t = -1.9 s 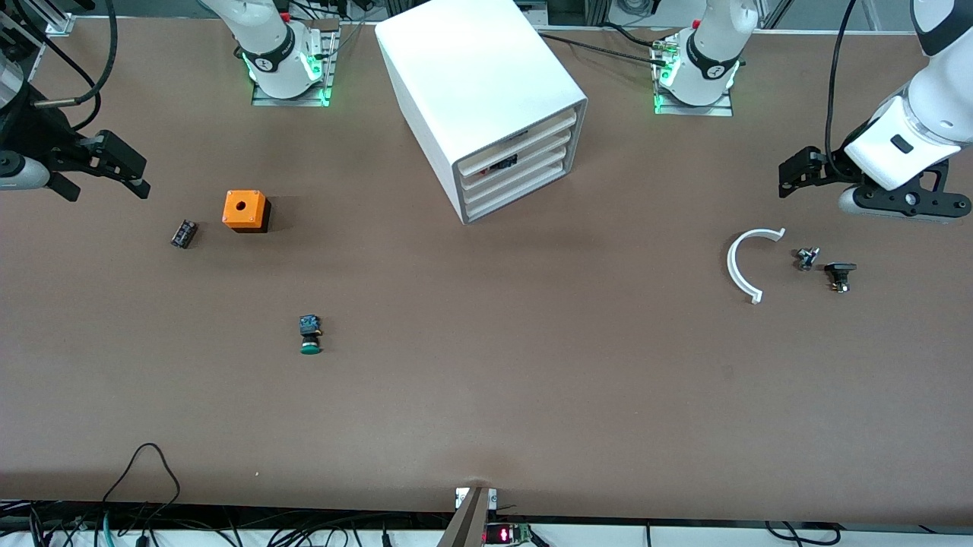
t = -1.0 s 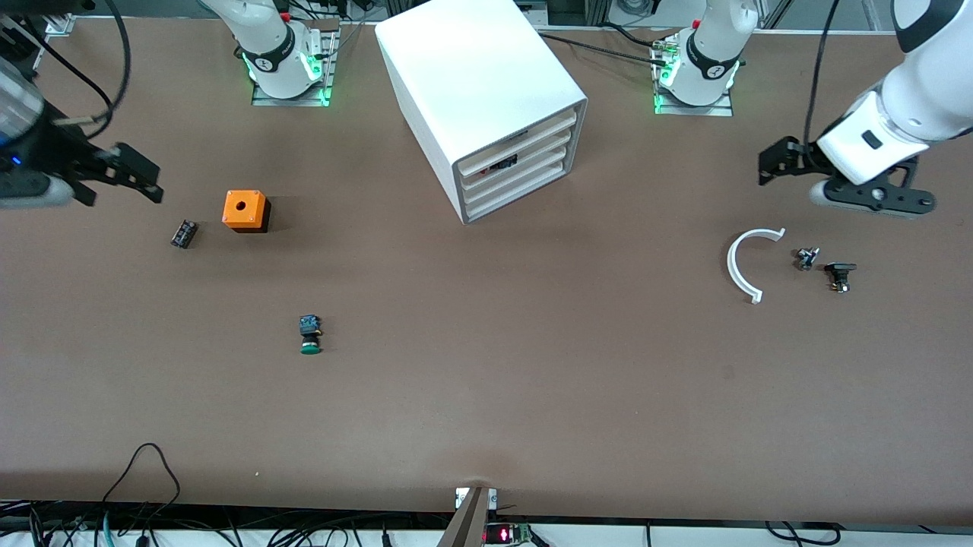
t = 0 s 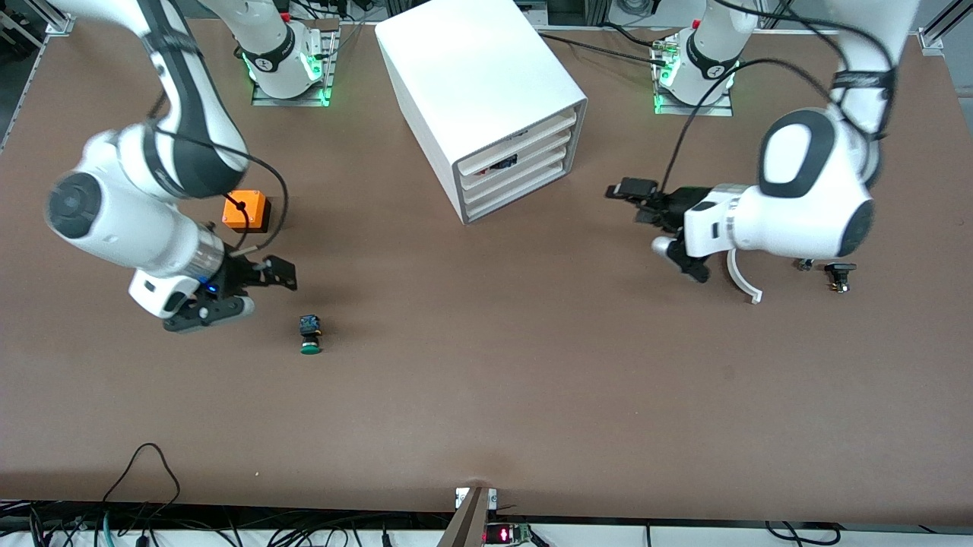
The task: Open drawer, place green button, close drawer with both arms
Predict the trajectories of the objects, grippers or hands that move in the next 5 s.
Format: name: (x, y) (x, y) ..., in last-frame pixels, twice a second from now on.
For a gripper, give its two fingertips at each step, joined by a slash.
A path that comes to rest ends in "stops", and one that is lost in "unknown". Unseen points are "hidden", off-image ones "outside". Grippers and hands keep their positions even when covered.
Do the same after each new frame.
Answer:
green push button: (310, 334) (310, 334) (310, 334) (306, 335) (312, 336) (324, 330) (356, 315) (399, 296) (442, 278) (476, 268) (510, 258)
white drawer: (493, 140) (493, 140) (493, 140) (493, 140) (493, 140) (493, 142) (505, 159) (523, 185) (540, 210) stops
robot's left gripper: (607, 192)/(633, 215) (562, 197)/(576, 222) (538, 187)/(543, 204) (523, 174)/(527, 187) (517, 166)/(520, 177) (517, 168)/(517, 170) (527, 190)/(527, 192) (553, 229)/(554, 232) (570, 246)/(572, 252) (594, 244)/(603, 267) (634, 242)/(659, 260)
robot's right gripper: (247, 297)/(292, 286) (278, 327)/(317, 316) (292, 330)/(327, 320) (299, 330)/(316, 326) (303, 329)/(320, 329) (318, 317)/(335, 321) (335, 304)/(352, 312) (380, 285)/(398, 296) (440, 260)/(456, 274) (497, 229)/(511, 244) (533, 228)/(545, 241)

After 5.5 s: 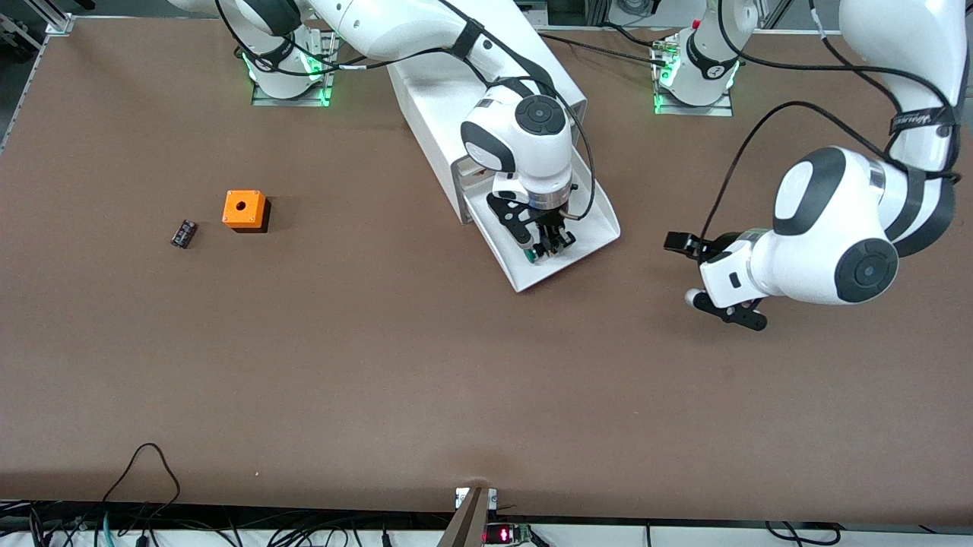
green push button: (544, 248) (544, 249) (543, 251) (542, 252) (541, 252) (541, 252) (535, 245) (514, 213) (500, 185) hidden hidden
white drawer: (541, 213) (541, 213) (541, 213) (541, 212) (539, 211) (538, 210) (532, 203) (513, 172) (497, 147) (493, 140) (493, 140)
robot's left gripper: (665, 244)/(707, 260) (708, 259)/(758, 276) (698, 275)/(751, 276) (650, 304)/(695, 293) (596, 294)/(632, 276) (572, 284)/(606, 264) (549, 264)/(584, 247) (527, 236)/(564, 222) (510, 208)/(546, 197) (506, 201)/(542, 189) (503, 197)/(539, 185)
robot's right gripper: (544, 236)/(555, 249) (535, 239)/(554, 265) (507, 255)/(537, 284) (419, 274)/(464, 296) (319, 294)/(370, 306) (243, 295)/(299, 295) (179, 275)/(236, 272) (134, 240)/(193, 238) (98, 214)/(157, 214) (81, 198)/(142, 200) (79, 182)/(141, 183)

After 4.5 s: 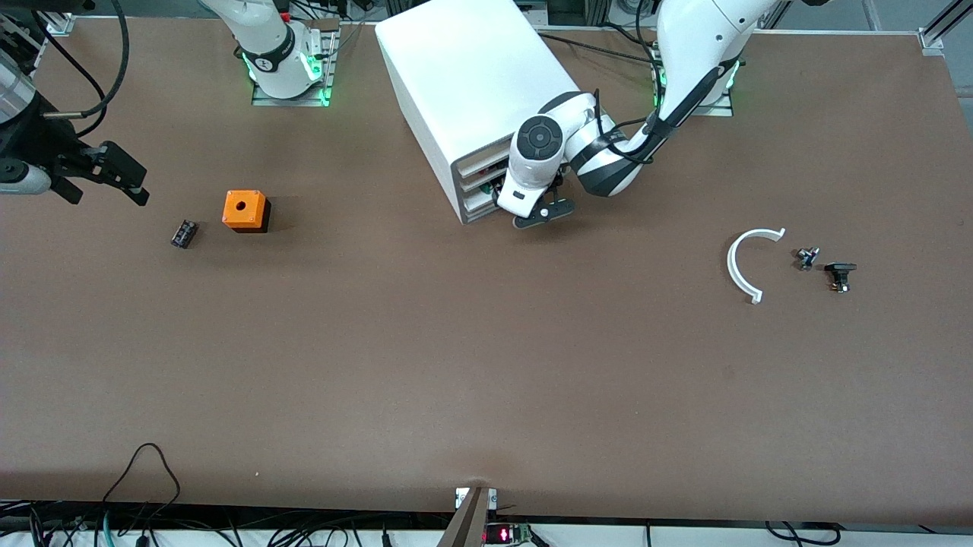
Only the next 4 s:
robot's left gripper: (506, 201)/(542, 189) (503, 197)/(539, 185) (510, 203)/(547, 191) (548, 244)/(592, 241) (599, 270)/(647, 276) (662, 257)/(716, 267) (736, 240)/(795, 255) (779, 208)/(841, 219) (784, 197)/(843, 202)
robot's right gripper: (82, 199)/(142, 201) (77, 183)/(140, 184) (96, 171)/(155, 170) (85, 170)/(145, 169) (84, 175)/(145, 175) (82, 175)/(143, 175) (82, 176)/(143, 175) (71, 177)/(135, 178) (74, 179)/(137, 180)

